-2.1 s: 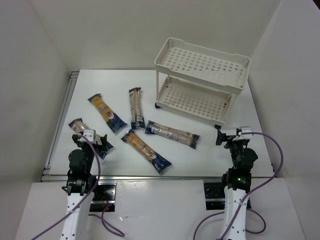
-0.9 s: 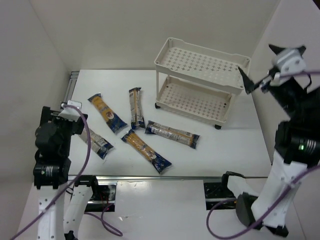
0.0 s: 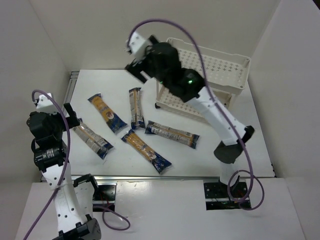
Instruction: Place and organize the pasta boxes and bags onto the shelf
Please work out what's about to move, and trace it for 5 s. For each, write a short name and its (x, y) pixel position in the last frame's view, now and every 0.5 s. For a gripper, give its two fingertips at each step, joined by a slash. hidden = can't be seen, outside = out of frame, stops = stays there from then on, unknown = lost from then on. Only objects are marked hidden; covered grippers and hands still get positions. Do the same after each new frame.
blue and yellow spaghetti bag: (146, 151) (146, 151) (146, 151) (147, 147) (161, 132) (189, 102) (196, 97) stops
spaghetti bag with white label: (172, 134) (172, 134) (172, 134) (172, 134) (172, 134) (172, 134) (172, 134) (172, 134) (174, 133) (185, 122) (195, 104)
robot's left gripper: (53, 117)/(74, 112) (51, 127)/(71, 118) (53, 130)/(71, 120) stops
robot's right gripper: (139, 67)/(154, 49) (139, 145)/(147, 130) (143, 157)/(151, 144) (142, 150)/(146, 145) (155, 130)/(157, 123) (194, 102)/(196, 96) (190, 99)/(196, 84) (169, 128)/(173, 112) (167, 135)/(169, 132) (175, 119)/(177, 113) (195, 100)/(197, 95)

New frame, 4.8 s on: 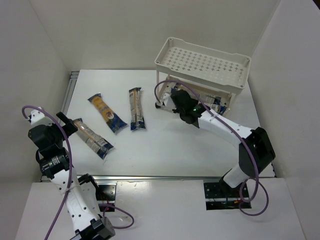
blue and yellow spaghetti bag: (197, 95) (197, 95) (192, 100) (191, 102) (192, 98) stops
spaghetti bag with white label: (197, 104) (192, 103) (189, 109) (187, 113) (187, 108) stops
spaghetti bag with white label: (137, 109) (137, 109) (137, 109) (137, 109) (137, 109) (137, 109) (137, 109) (137, 109) (137, 109) (136, 111) (148, 133)
white two-tier shelf cart: (199, 82) (199, 82) (194, 87) (192, 90) (194, 84) stops
robot's left gripper: (53, 130)/(71, 120) (53, 130)/(71, 120) (54, 127)/(72, 119) (53, 131)/(72, 127) (56, 129)/(75, 125) (59, 128)/(78, 124) (69, 131)/(83, 121) (75, 139)/(87, 126) stops
robot's right gripper: (191, 106)/(193, 100) (189, 103)/(194, 90) (180, 107)/(187, 92) (183, 108)/(191, 94) (177, 99)/(187, 86) (173, 120)/(180, 105) (139, 120)/(148, 104) (125, 117)/(137, 108) (127, 110)/(141, 104) (131, 112)/(136, 109) (140, 137)/(147, 128)

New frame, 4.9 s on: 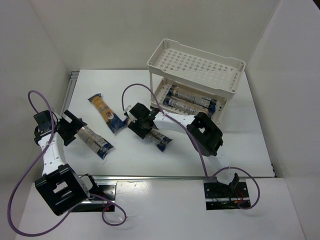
spaghetti bag with white label: (148, 133) (149, 135) (161, 136) (153, 94) (209, 39) (199, 48) (196, 63) stops
robot's left gripper: (75, 137)/(86, 124) (75, 136)/(86, 123) (76, 133)/(87, 121) (73, 132)/(85, 120) (72, 132)/(83, 120) (72, 131)/(83, 119) (72, 131)/(84, 119) (68, 125)/(80, 114) (78, 137)/(92, 129) (83, 142)/(96, 135) (90, 136)/(94, 134)
robot's right gripper: (141, 136)/(148, 127) (140, 139)/(147, 130) (152, 139)/(154, 133) (144, 101)/(146, 93) (201, 36)/(206, 29) (193, 49)/(195, 41) (196, 54)/(204, 34) (203, 19)/(229, 8) (191, 32)/(214, 26) (186, 36)/(207, 28) (187, 36)/(208, 27)

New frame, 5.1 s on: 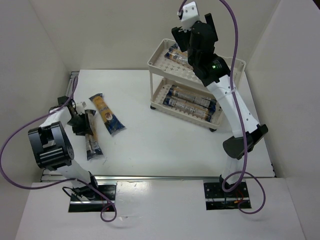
spaghetti bag with white label: (92, 134) (78, 107) (107, 6) (183, 50) (202, 60) (202, 63) (201, 73) stops
robot's left gripper: (88, 135)/(92, 134) (72, 106)/(77, 108) (98, 1)/(103, 7) (195, 51)/(194, 56) (201, 53)/(200, 59) (200, 51)/(199, 66) (198, 26)/(202, 44) outside (3, 93)/(30, 81) (12, 124)/(31, 107) (25, 126)/(43, 112)
robot's right gripper: (187, 35)/(208, 27) (199, 28)/(222, 21) (255, 31)/(286, 30) (292, 56)/outside (284, 59)/(319, 64) (279, 61)/(313, 63) (277, 61)/(311, 63) (257, 19)/(286, 16) (120, 65)/(136, 49) (97, 98)/(109, 85) (106, 127)/(116, 116)

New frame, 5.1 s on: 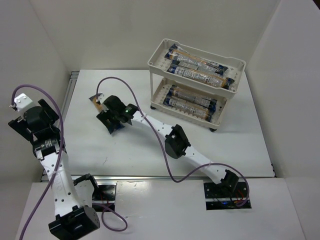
blue and yellow spaghetti bag: (107, 115) (120, 128) (146, 149) (146, 148) (168, 104) (198, 42) (200, 49) (196, 62) stops
robot's left gripper: (25, 126)/(43, 113) (26, 126)/(44, 112) (31, 123)/(50, 111) (32, 120)/(52, 108) (38, 108)/(59, 99) (43, 103)/(64, 95) (46, 100)/(68, 93) (48, 102)/(69, 95) (49, 103)/(70, 96) (58, 109)/(78, 102) (77, 121)/(94, 115)
robot's right gripper: (106, 127)/(116, 116) (121, 131)/(123, 127) (141, 155)/(146, 140) (145, 151)/(147, 146) (148, 116)/(148, 109) (216, 38)/(222, 31) (207, 46)/(210, 38) (194, 66)/(201, 48) (224, 35)/(252, 22) (262, 114)/(291, 115) (250, 147)/(276, 152)

